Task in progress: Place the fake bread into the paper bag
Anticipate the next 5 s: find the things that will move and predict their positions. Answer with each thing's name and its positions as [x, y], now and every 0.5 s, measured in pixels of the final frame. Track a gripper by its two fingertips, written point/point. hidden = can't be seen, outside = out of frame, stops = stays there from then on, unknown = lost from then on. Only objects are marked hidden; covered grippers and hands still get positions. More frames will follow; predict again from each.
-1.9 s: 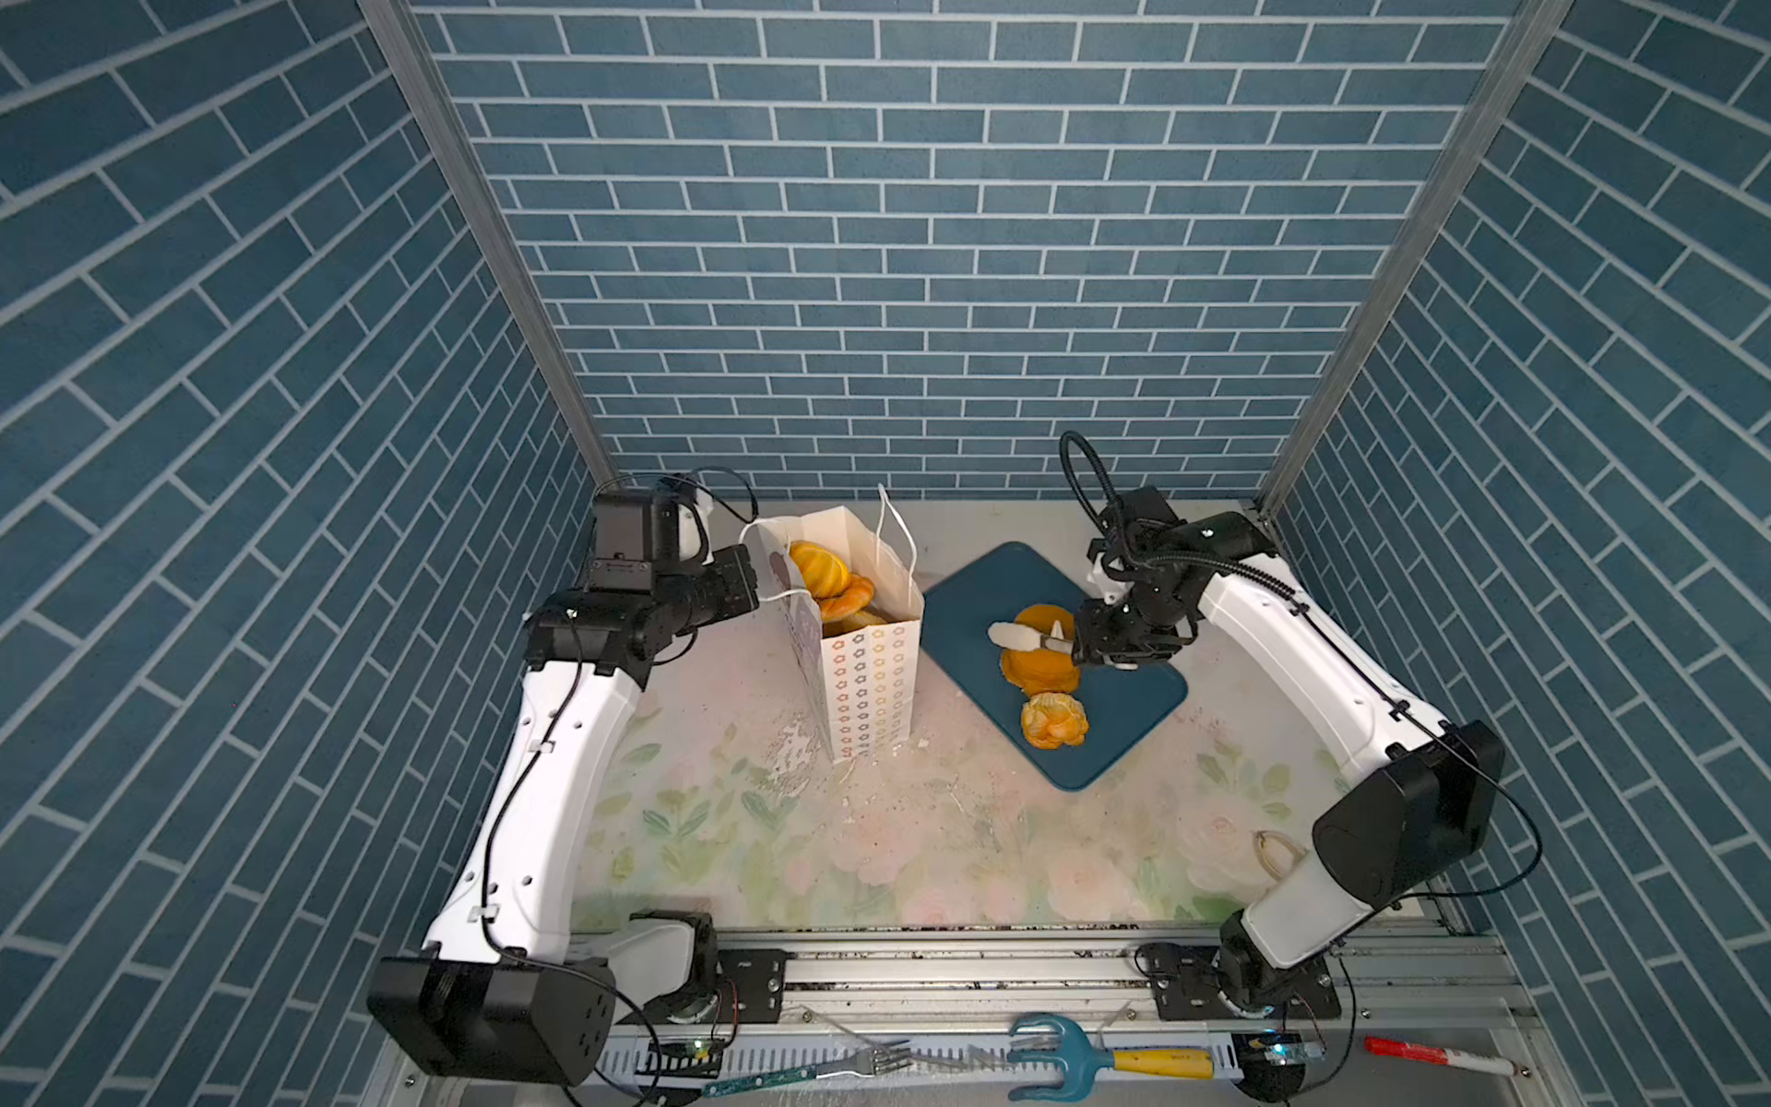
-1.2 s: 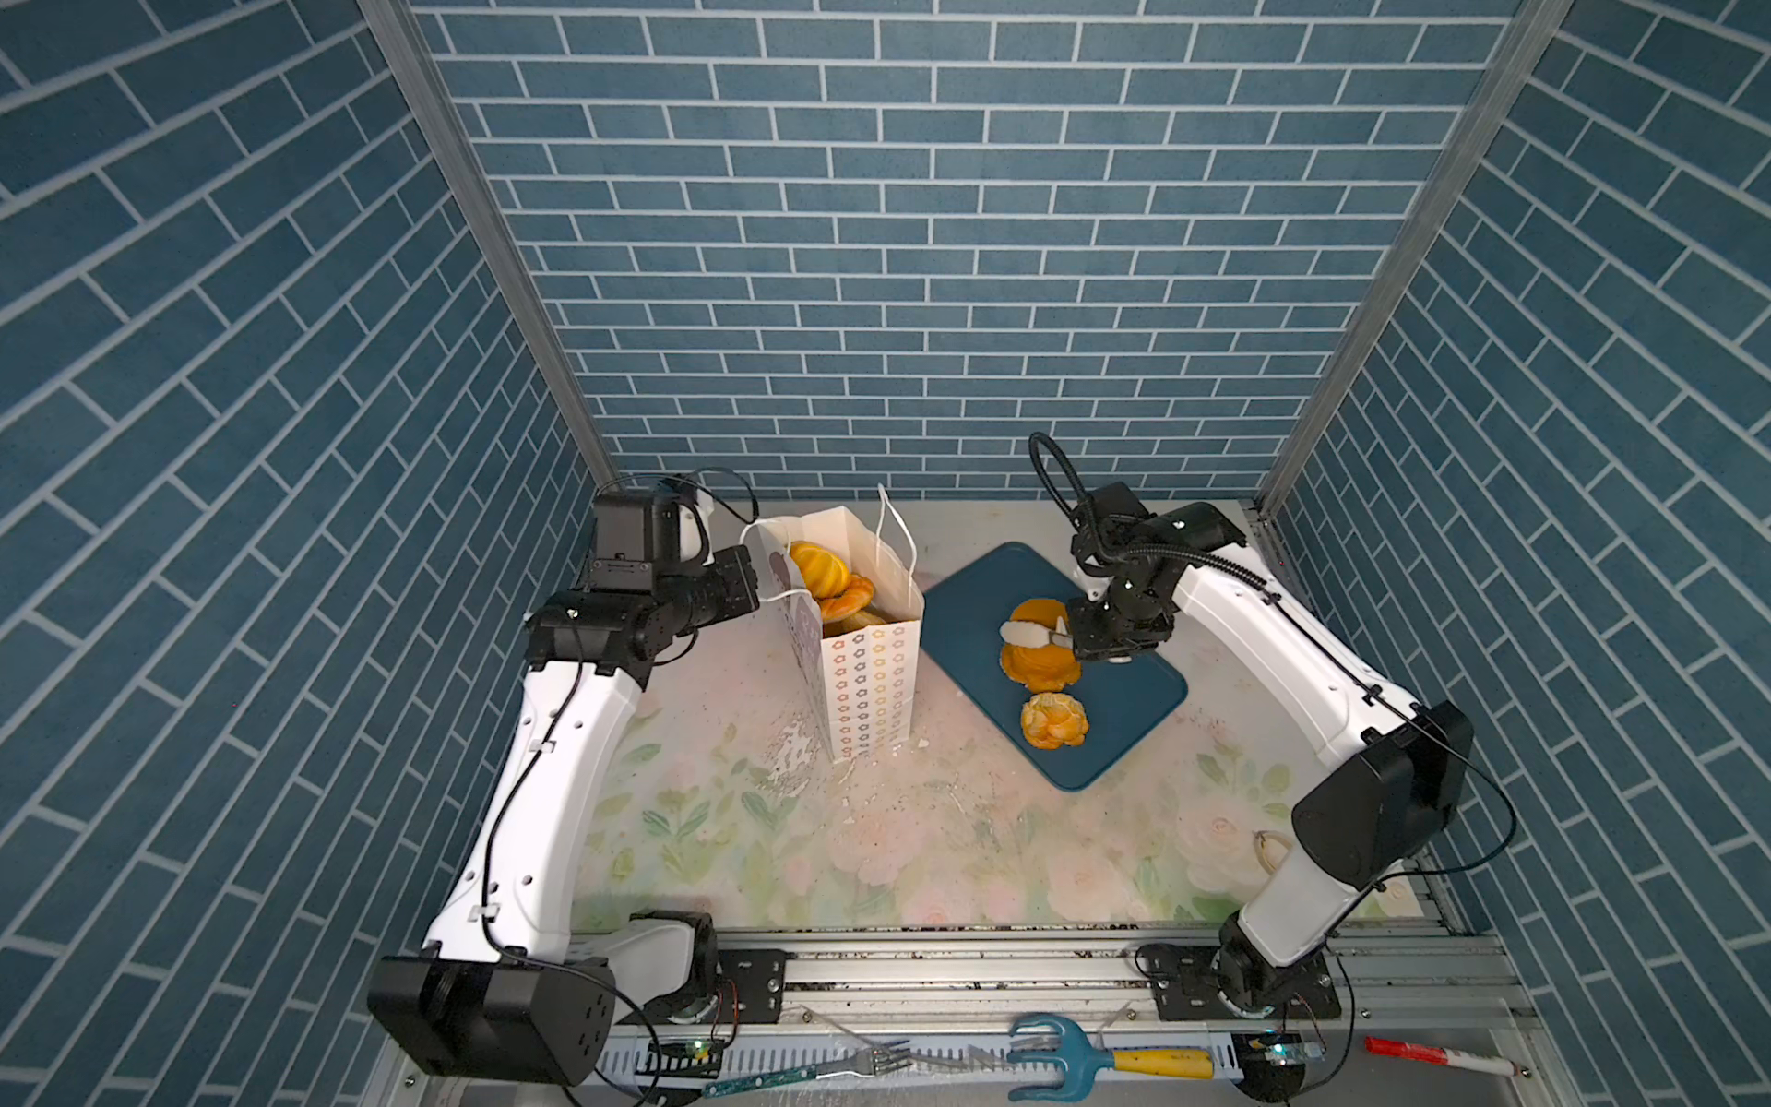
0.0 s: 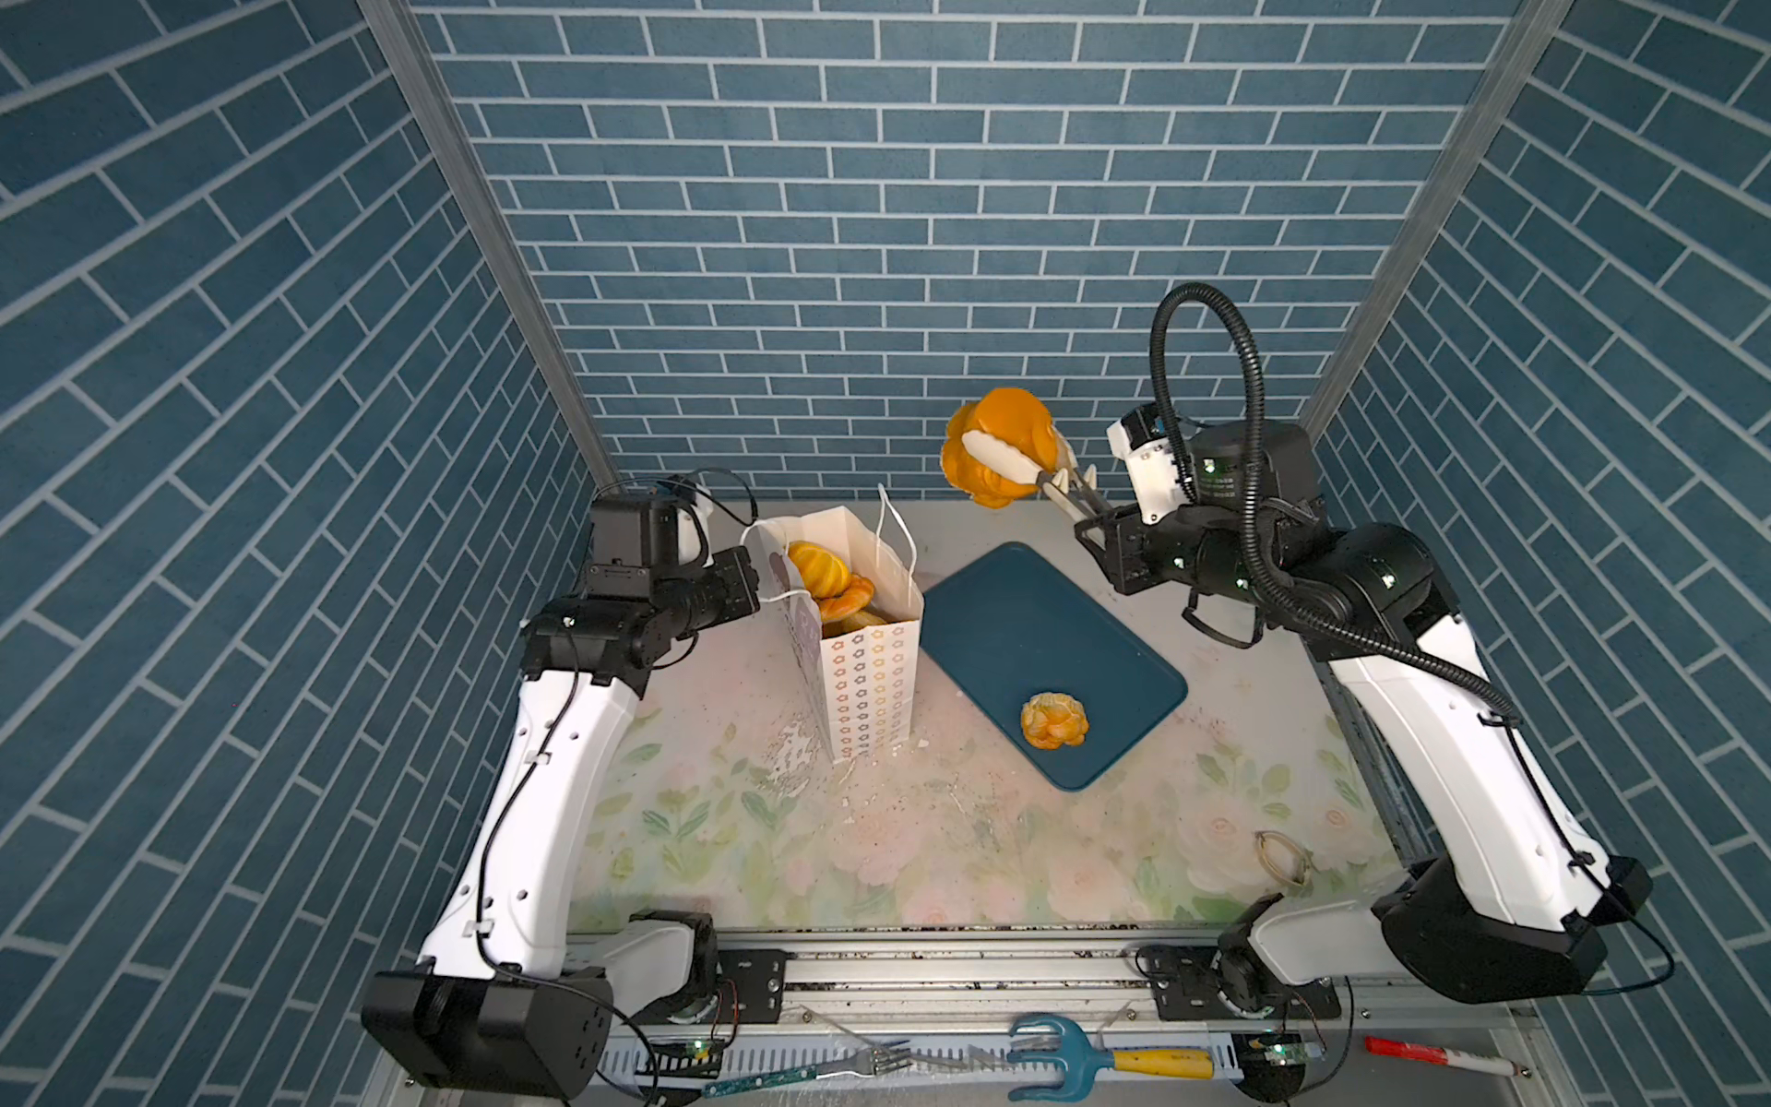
large orange fake bread: [1002, 448] [907, 460] [854, 531] [854, 566] [866, 586] [851, 607] stops
cream-tipped tongs: [1046, 482] [970, 497] [918, 559] [908, 589] [917, 581] [915, 577] [927, 585] [946, 540] [1107, 462] [1115, 620] [1092, 671]
robot's right gripper: [1078, 530]/[1105, 521] [976, 522]/[998, 502] [943, 615]/[962, 594] [980, 620]/[1001, 601] [966, 632]/[996, 604] [961, 606]/[983, 585] [966, 648]/[982, 631] [992, 582]/[1013, 565] [1132, 511]/[1165, 499] [1137, 642]/[1167, 634] [1111, 686]/[1146, 678]

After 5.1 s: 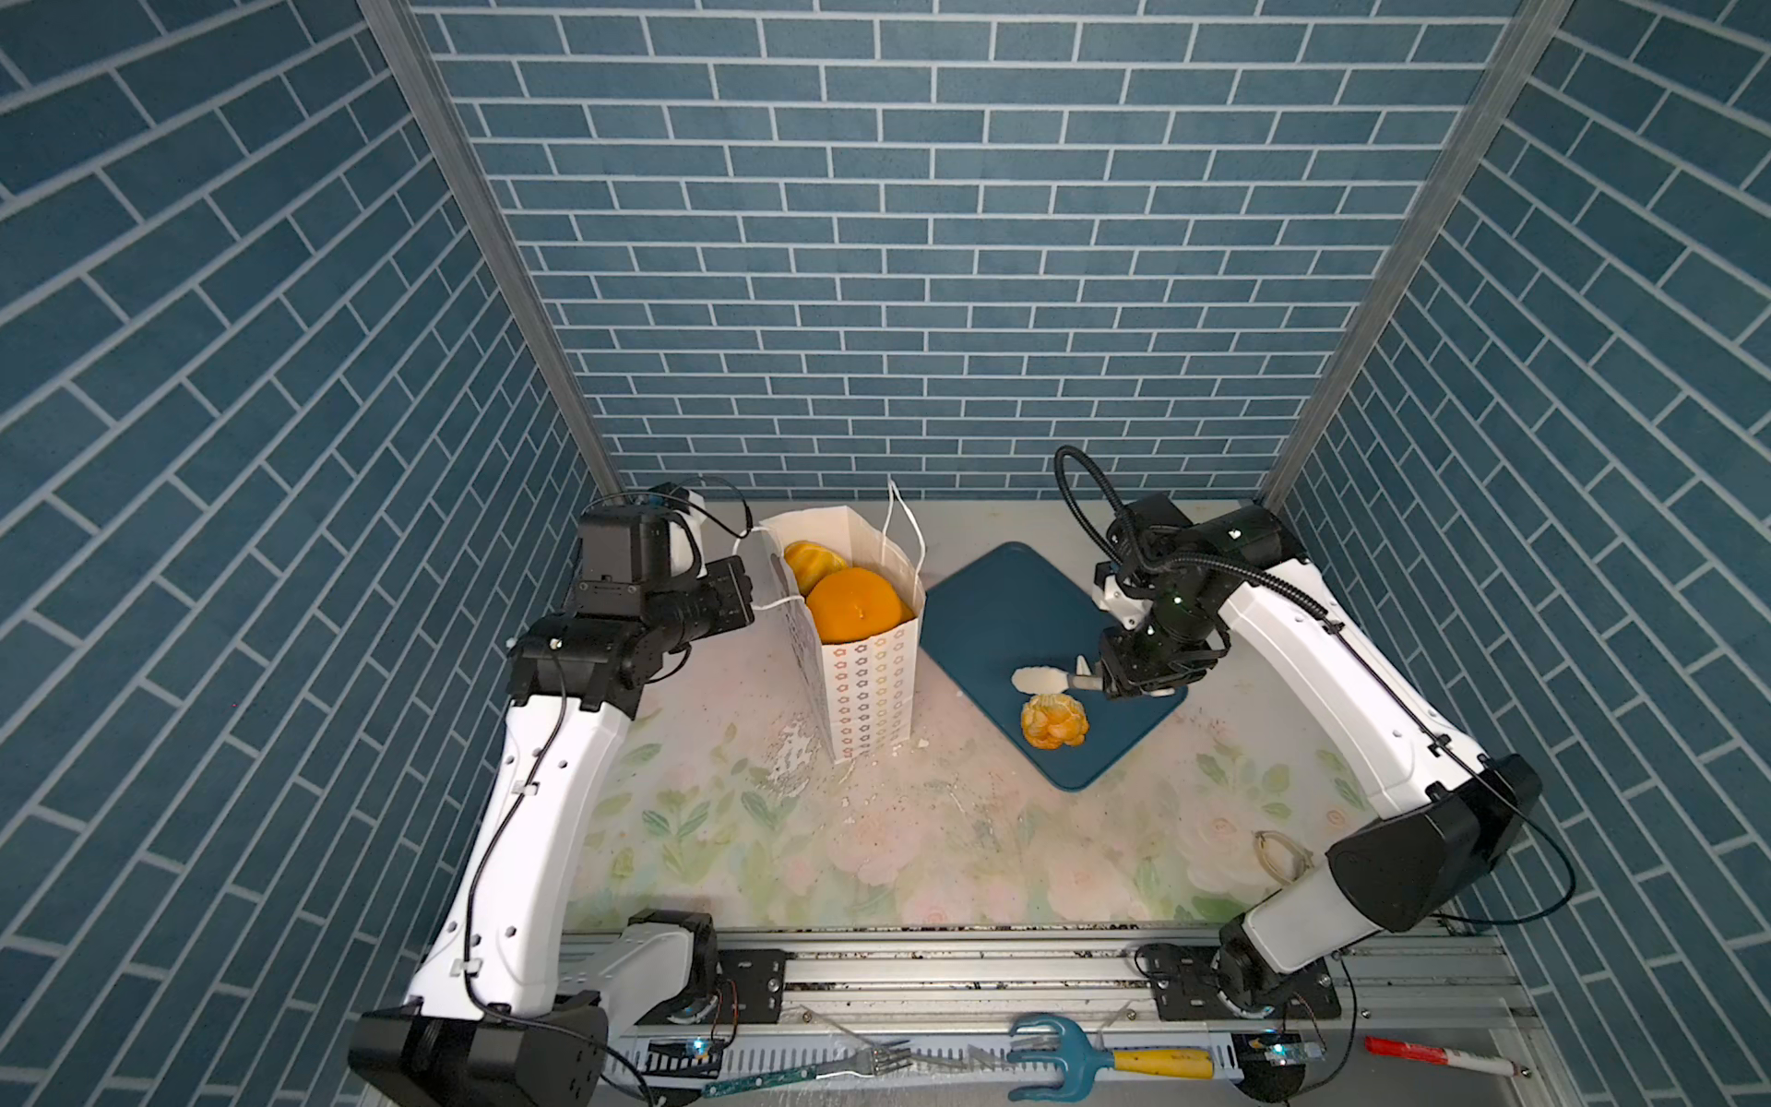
small knotted bread roll: [1054, 722] [1052, 720] [1054, 662] [1017, 497] [887, 472] [824, 504] [834, 546] stops
cream-tipped tongs: [1088, 681] [1090, 704] [1092, 658] [1071, 523] [950, 501] [877, 532] [872, 564] [879, 545] [858, 560] [888, 500] [1058, 473]
robot's left gripper: [749, 583]/[750, 583] [749, 583]/[750, 583] [750, 583]/[751, 583] [750, 584]/[751, 583] [750, 586]/[751, 585] [747, 586]/[749, 585] [747, 586]/[748, 586] [747, 586]/[748, 586] [746, 589]/[747, 588] [742, 583]/[748, 581] [699, 537]/[754, 525]
robot's right gripper: [1108, 696]/[1143, 688] [1102, 722]/[1128, 716] [1109, 682]/[1132, 676] [1106, 563]/[1127, 556] [982, 510]/[1002, 494] [916, 570]/[933, 552] [911, 586]/[939, 554] [915, 581]/[931, 563] [904, 613]/[918, 595] [926, 542]/[946, 524] [1087, 498]/[1114, 485]

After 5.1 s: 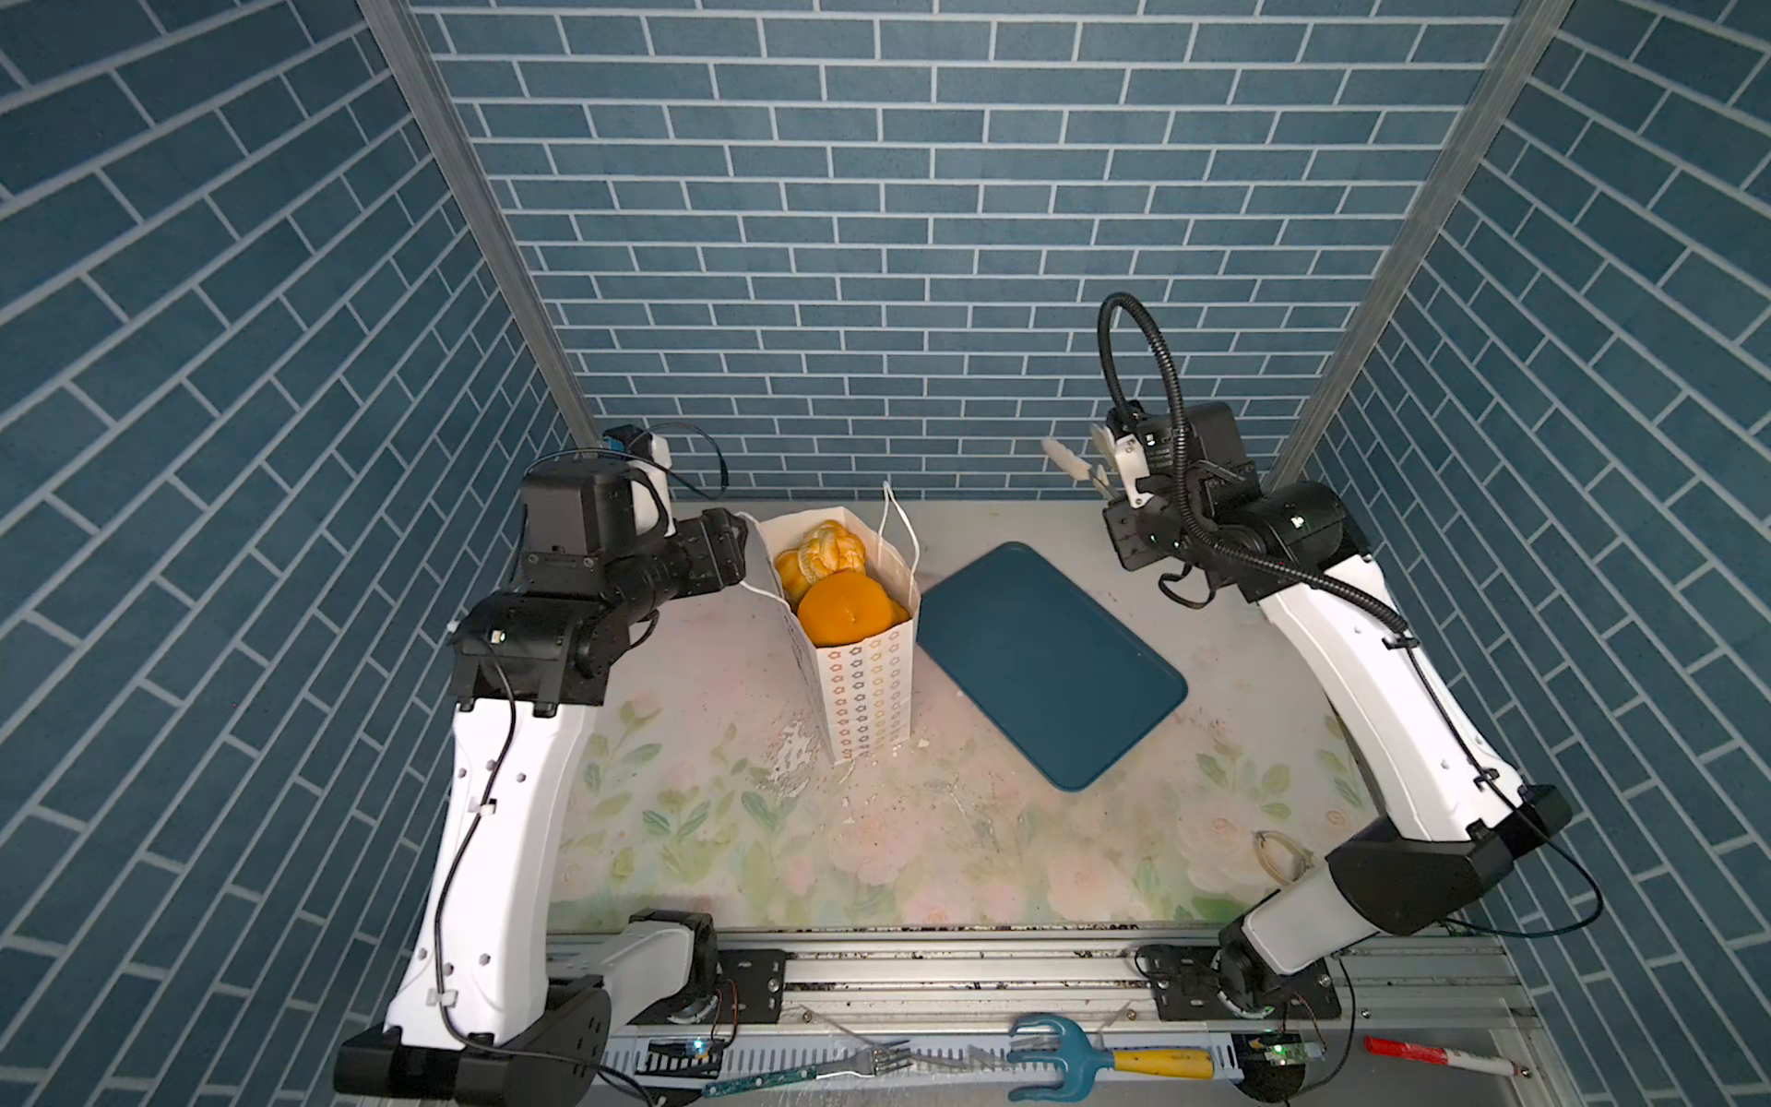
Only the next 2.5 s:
cream-tipped tongs: [1099, 473] [1212, 542] [1195, 609] [1194, 618] stops
robot's left gripper: [684, 538]/[745, 527] [605, 553]/[666, 529] [633, 580]/[687, 556] [637, 599]/[691, 576] [630, 644]/[687, 625] [665, 679]/[720, 669]
robot's right gripper: [1120, 515]/[1147, 504] [1187, 569]/[1211, 568] [1193, 639]/[1218, 640] [1183, 655]/[1227, 655] [1213, 620]/[1286, 627] [1185, 676]/[1252, 688]

